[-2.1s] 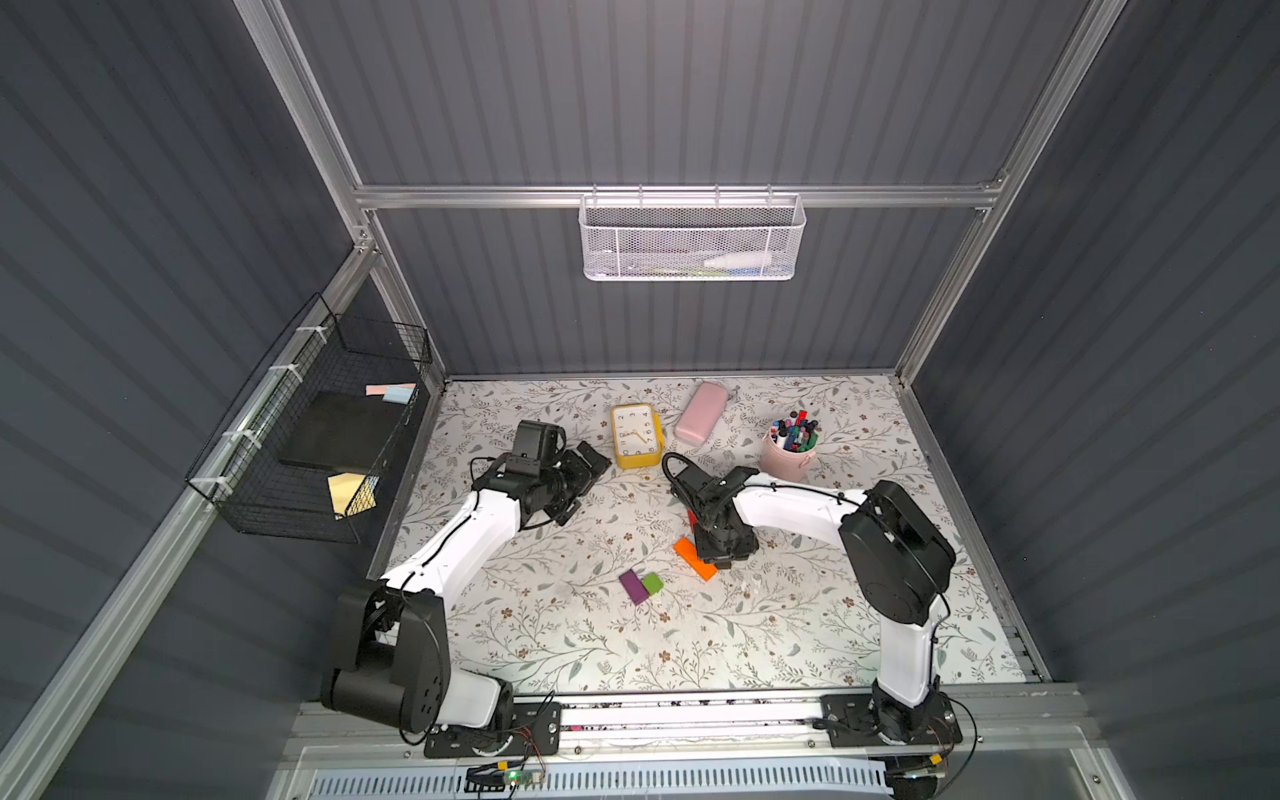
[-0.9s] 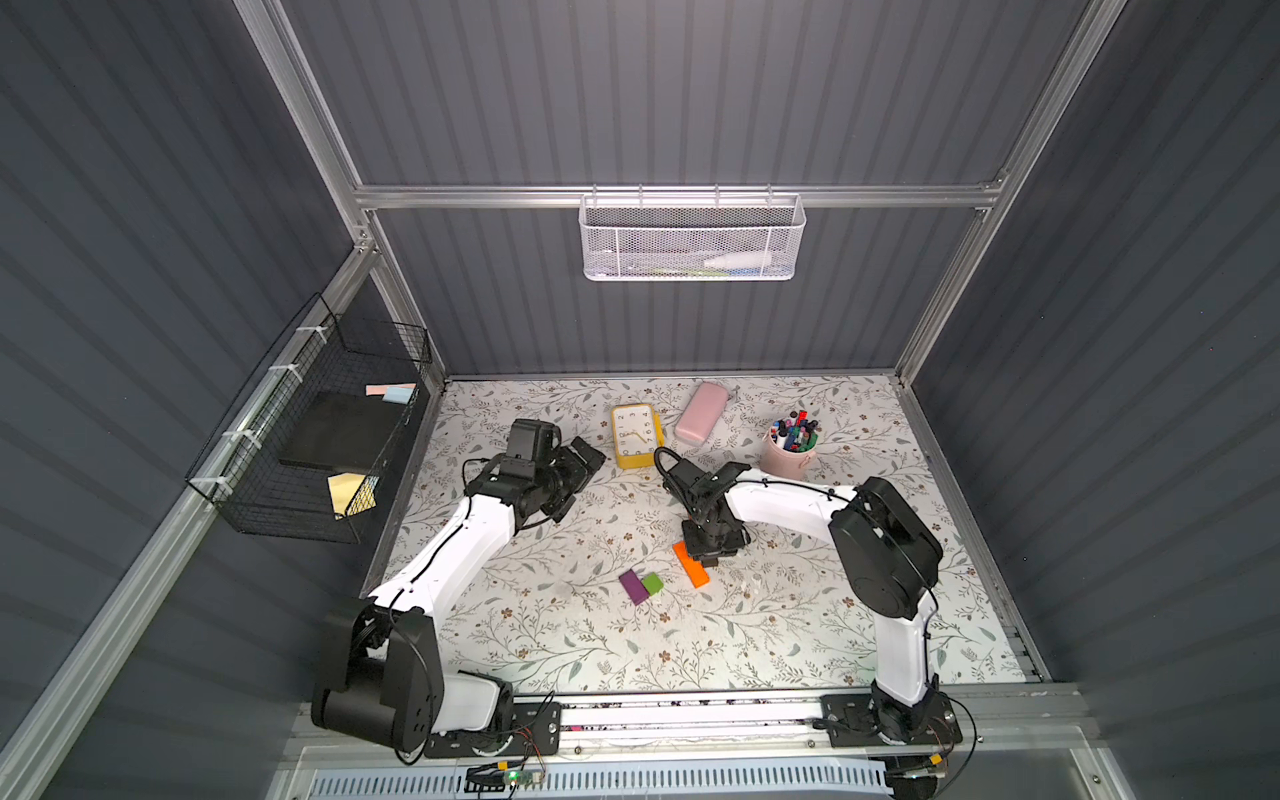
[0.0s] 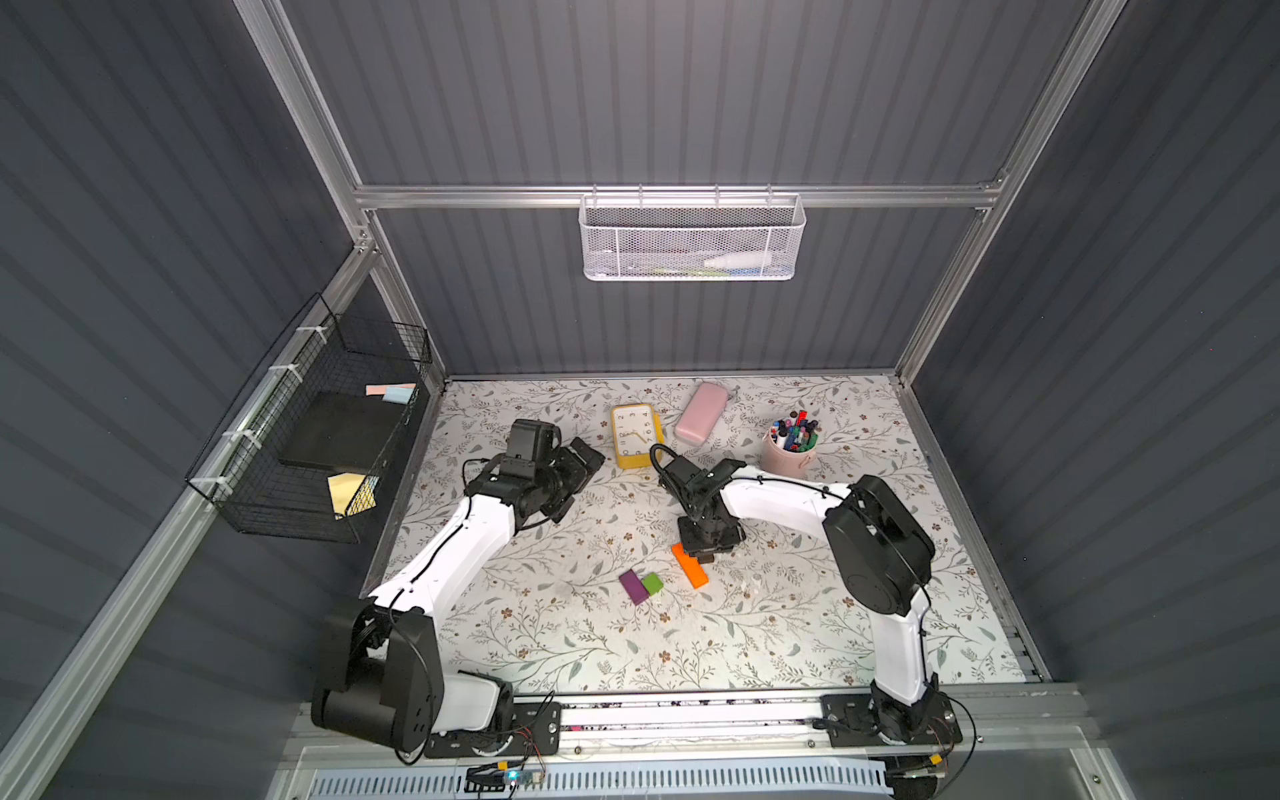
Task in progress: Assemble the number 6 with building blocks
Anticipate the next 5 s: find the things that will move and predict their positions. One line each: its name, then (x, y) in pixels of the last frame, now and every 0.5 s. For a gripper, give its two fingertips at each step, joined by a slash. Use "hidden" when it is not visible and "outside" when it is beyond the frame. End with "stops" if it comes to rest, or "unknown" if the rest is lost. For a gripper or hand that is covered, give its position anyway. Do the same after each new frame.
robot's right gripper: (694, 553)/(711, 550) (694, 553)/(713, 550) (694, 553)/(711, 551) (695, 552)/(711, 551) (684, 549)/(716, 547) (689, 525)/(720, 525) (684, 539)/(718, 548) (676, 554)/(710, 566) stops

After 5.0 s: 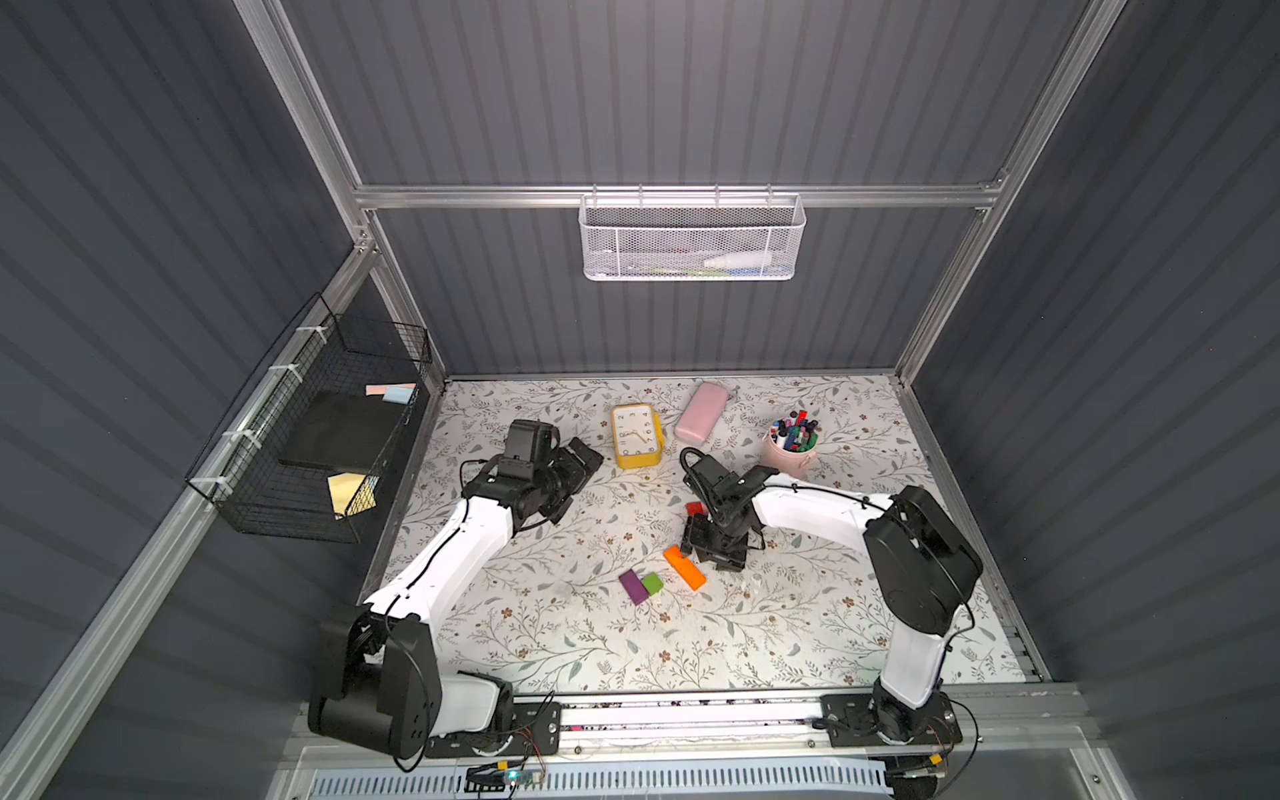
robot's right gripper: (683, 556)/(716, 568) (691, 549)/(723, 554) (693, 550)/(725, 553) (692, 547)/(724, 550) (693, 543)/(725, 546) (684, 538)/(715, 541) (679, 533)/(710, 536) (676, 531)/(707, 534) (690, 526)/(721, 528) (667, 540)/(698, 537) (631, 568)/(661, 560)

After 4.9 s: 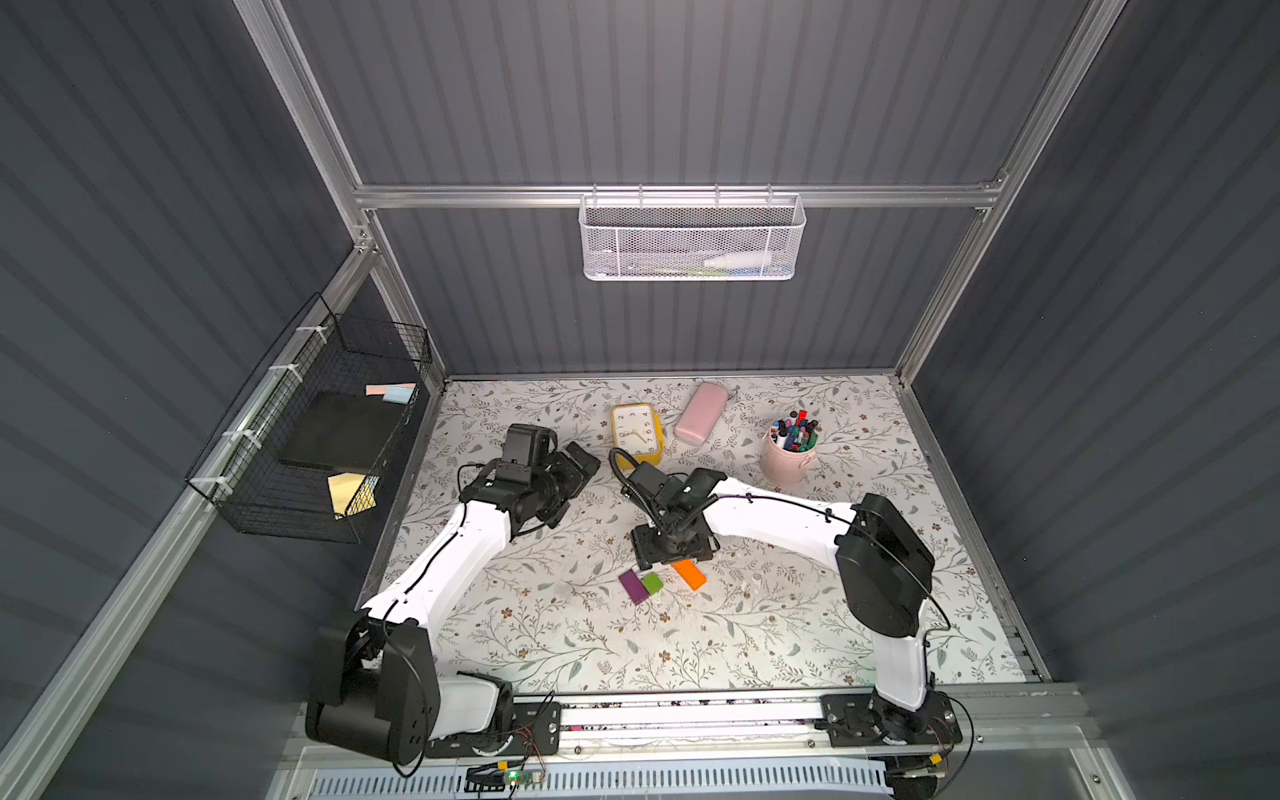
orange long block: (684, 568) (684, 568) (684, 568) (684, 568) (684, 568) (683, 571) (682, 566) (699, 557) (724, 558) stops
robot's right gripper: (638, 563)/(668, 556) (625, 573)/(655, 564) (646, 558)/(675, 550) (657, 558)/(686, 549) (662, 561)/(690, 553) (666, 563)/(684, 558) (669, 560)/(683, 556) (682, 538)/(698, 537) (723, 540)/(736, 550) (739, 552)/(747, 567) (732, 548)/(739, 563)

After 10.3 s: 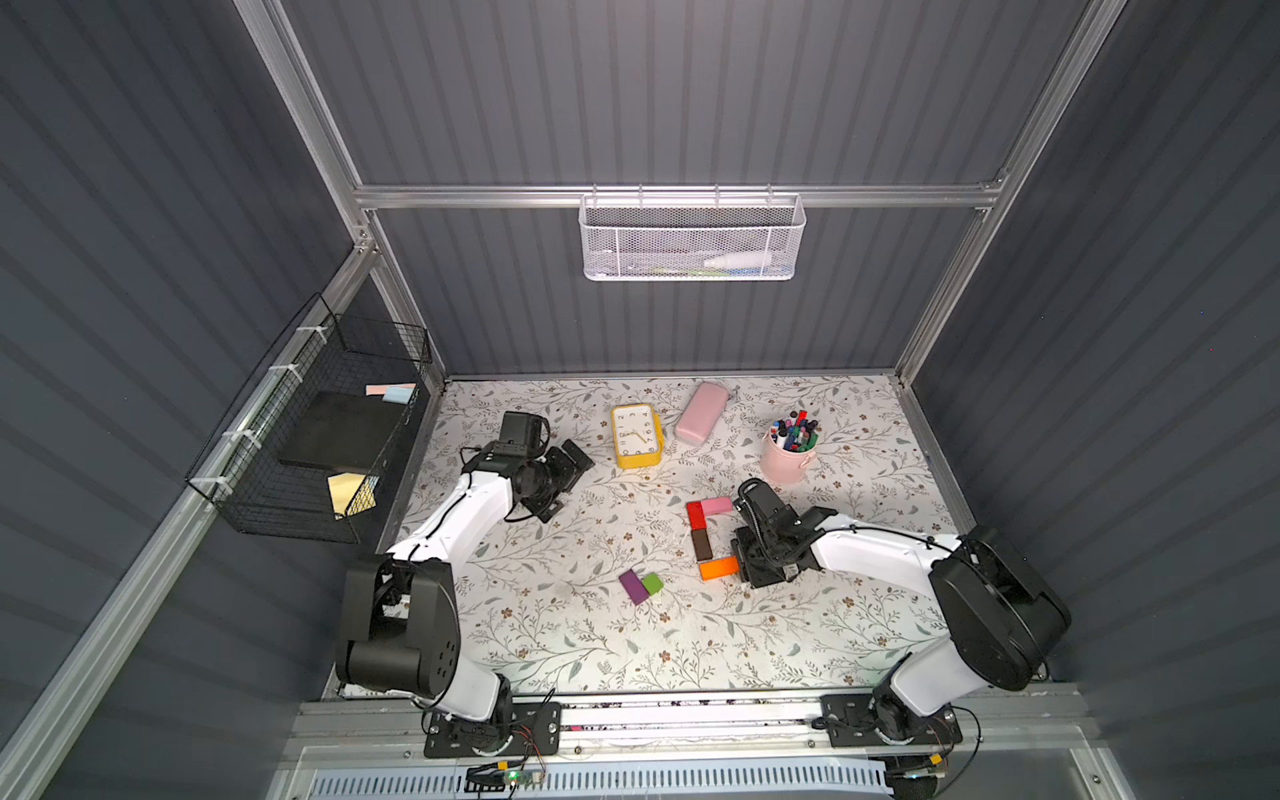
robot's right gripper: (735, 557)/(739, 573) (733, 556)/(738, 572) (735, 547)/(742, 575) (713, 492)/(727, 518) (650, 531)/(674, 534) (664, 588)/(687, 584) (648, 594)/(678, 587) (649, 591)/(677, 584) (652, 589)/(679, 583) (648, 585)/(673, 578) (653, 581)/(669, 576)

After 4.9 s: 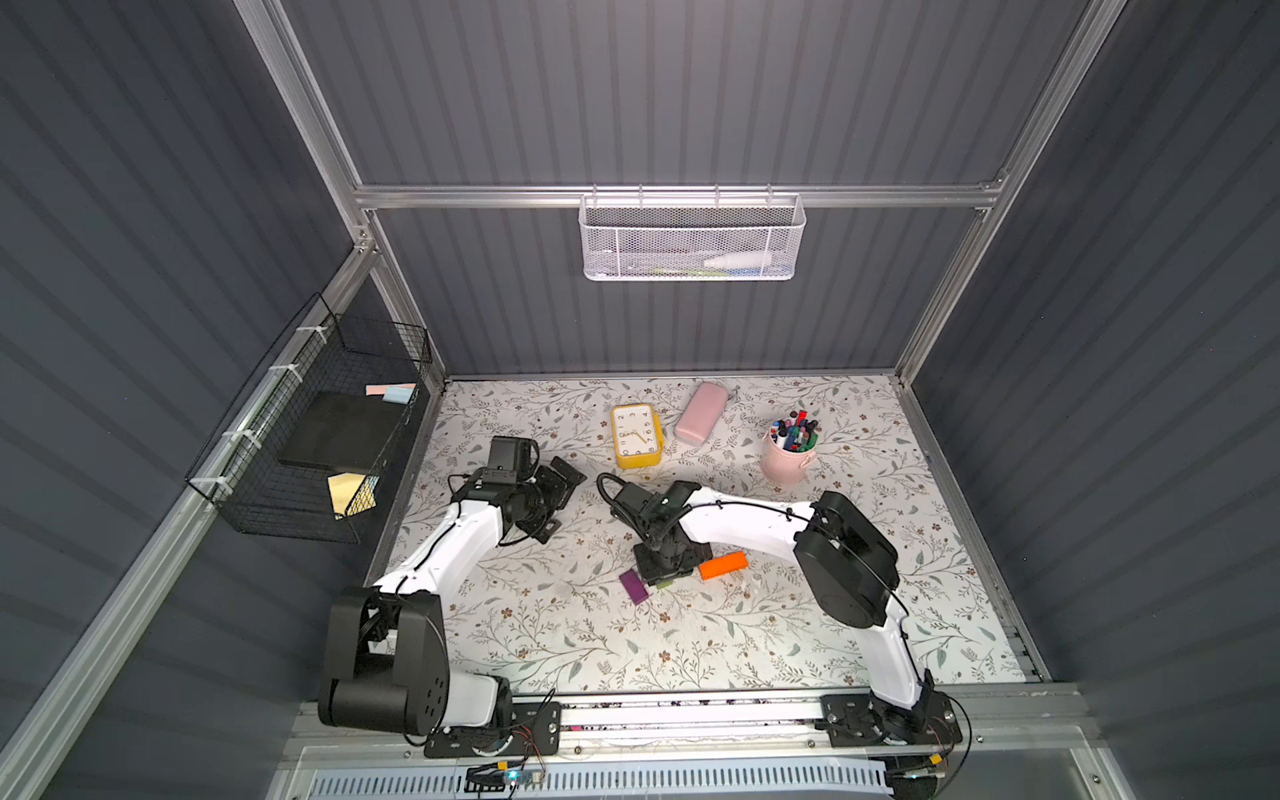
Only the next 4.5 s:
robot's right gripper: (652, 581)/(669, 576) (655, 573)/(670, 569) (679, 542)/(695, 540) (719, 535)/(735, 534) (725, 528)/(740, 527) (726, 534)/(740, 533) stops

